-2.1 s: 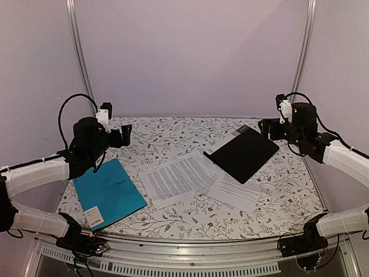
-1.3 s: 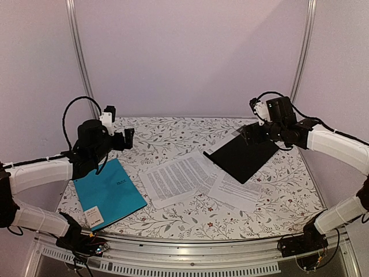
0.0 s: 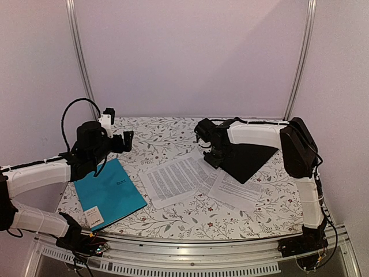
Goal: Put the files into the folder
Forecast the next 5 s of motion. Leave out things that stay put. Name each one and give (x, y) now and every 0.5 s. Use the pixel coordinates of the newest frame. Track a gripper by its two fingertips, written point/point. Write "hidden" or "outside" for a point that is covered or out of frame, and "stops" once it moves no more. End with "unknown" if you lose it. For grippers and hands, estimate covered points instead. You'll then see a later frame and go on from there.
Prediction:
black clip folder: (242, 153) (242, 153) (242, 153) (242, 153) (242, 153) (245, 150) (246, 149) (246, 149) (232, 154) (217, 158) (212, 161)
robot's left gripper: (112, 131)/(133, 133) (112, 132)/(133, 134) (112, 133)/(133, 135) (112, 134)/(133, 136) (111, 134)/(133, 136) (111, 134)/(132, 136) (111, 134)/(132, 136) (118, 134)/(139, 138) (145, 140)/(161, 152) (174, 154)/(186, 170) (178, 152)/(190, 170)
robot's right gripper: (214, 164)/(223, 153) (218, 161)/(225, 152) (219, 162)/(225, 153) (219, 163)/(225, 154) (222, 163)/(227, 155) (227, 162)/(230, 155) (232, 161)/(233, 157) (236, 157)/(236, 157) (220, 152)/(220, 152) (210, 162)/(210, 162) (207, 170)/(207, 168)

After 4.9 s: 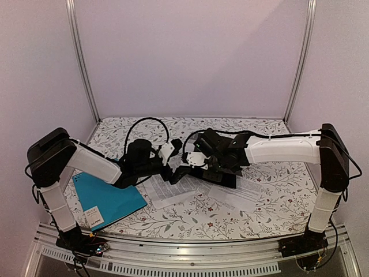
black clip folder: (213, 161) (211, 161) (214, 162) (217, 162) (217, 161) (211, 155) (196, 147) (190, 155) (185, 161) stops
robot's left gripper: (179, 153)/(190, 170) (181, 158)/(191, 175) (186, 156)/(194, 170) (192, 163)/(194, 167) (193, 161)/(194, 162) (189, 159)/(190, 159) (168, 154)/(168, 154) (157, 166)/(164, 160) (146, 169)/(159, 159) (129, 159)/(149, 152) (138, 160)/(160, 159)
robot's right gripper: (207, 169)/(207, 167) (206, 173)/(207, 172) (207, 174)/(207, 174) (209, 174)/(210, 173) (209, 177)/(216, 161) (217, 142)/(239, 129) (220, 139)/(244, 131) (219, 147)/(242, 138) (228, 159)/(250, 157) (230, 158)/(246, 163) (227, 155)/(231, 157)

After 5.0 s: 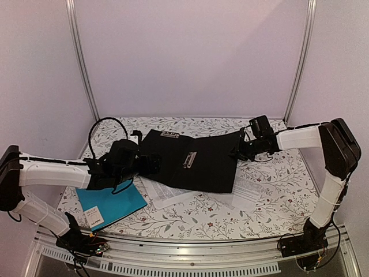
black clip folder: (187, 162) (195, 159) (204, 166) (208, 179) (210, 187) stops
densely printed paper sheet: (172, 182) (176, 184) (179, 189) hidden hidden hidden hidden hidden hidden hidden hidden
printed paper sheet: (235, 191) (239, 193) (242, 195) hidden hidden hidden hidden hidden hidden hidden hidden
robot's left gripper: (139, 159)/(161, 158) (142, 154)/(164, 157) (144, 150)/(166, 154) (152, 151)/(174, 159) (166, 154)/(182, 167) (160, 154)/(174, 158) (162, 160)/(172, 160) (162, 162)/(167, 160) (165, 161)/(167, 160) stops
robot's right gripper: (229, 153)/(231, 154) (232, 141)/(232, 141) (239, 141)/(239, 141) (244, 152)/(244, 152) (249, 158)/(250, 158) (255, 162)/(265, 163) (251, 154)/(262, 151) stops

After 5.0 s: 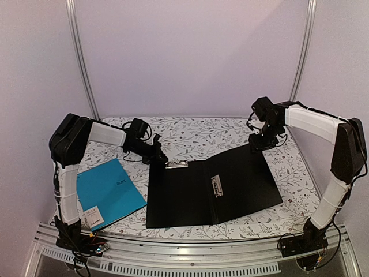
black clip folder: (212, 188) (212, 188) (212, 189) (217, 194) (217, 194) (217, 194) (217, 194) (217, 194) (217, 194) stops
robot's left gripper: (167, 160)/(167, 160) (167, 160)/(167, 160) (172, 156)/(172, 156) (179, 160)/(179, 160) (179, 160)/(179, 160) (179, 161)/(179, 161) (178, 161)/(178, 161) stops
robot's right gripper: (251, 152)/(260, 149) (239, 136)/(253, 132) (200, 149)/(210, 144) (195, 158)/(202, 152) (192, 163)/(198, 156) (192, 168)/(196, 161) stops

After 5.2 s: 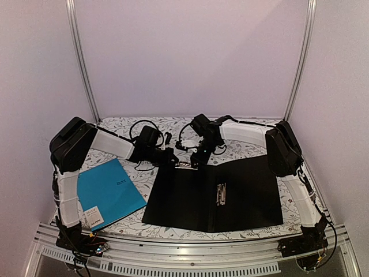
black clip folder: (214, 195) (218, 194) (220, 196) (221, 198) (222, 202) (223, 203) (223, 203) (222, 202) (225, 189) (224, 169) (214, 157)
densely printed paper sheet: hidden hidden hidden hidden hidden hidden hidden hidden hidden (187, 201) (181, 188)
robot's left gripper: (177, 163)/(177, 163) (179, 159)/(179, 159) (180, 158)/(180, 158) (192, 156)/(195, 155) (203, 165)/(213, 166) (182, 152)/(196, 155) (161, 174)/(177, 177) (161, 172)/(176, 175) (160, 166)/(175, 169) stops
robot's right gripper: (194, 167)/(196, 163) (196, 166)/(197, 163) (199, 168)/(203, 162) (208, 159)/(215, 154) (217, 158)/(225, 155) (237, 152)/(252, 148) (267, 161)/(285, 165) (264, 171)/(274, 176) (264, 161)/(264, 161) (259, 135)/(259, 135) (247, 124)/(247, 124)

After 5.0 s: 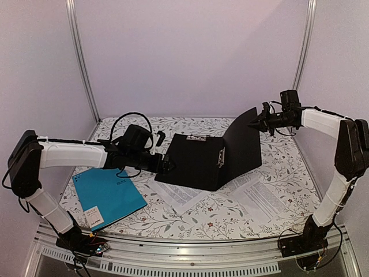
printed paper sheet: (258, 201) (258, 201) (258, 201) (258, 201) (258, 201) (257, 202) (256, 205) (254, 209) (252, 213) (247, 217) (246, 216)
robot's left gripper: (159, 164)/(176, 167) (146, 165)/(165, 168) (141, 166)/(161, 168) (140, 161)/(160, 162) (139, 161)/(159, 162) (138, 162)/(159, 163) (138, 161)/(158, 162) (138, 161)/(159, 162) (138, 162)/(159, 162) (138, 164)/(158, 164) (144, 166)/(164, 166)
robot's right gripper: (248, 124)/(248, 124) (245, 122)/(255, 131) (260, 144)/(277, 149) (241, 183)/(257, 177) (237, 210)/(252, 200) (238, 216)/(249, 208) (244, 214)/(249, 211) (240, 221)/(248, 215) (239, 225)/(245, 220) (234, 228)/(236, 225) (220, 217)/(235, 204)

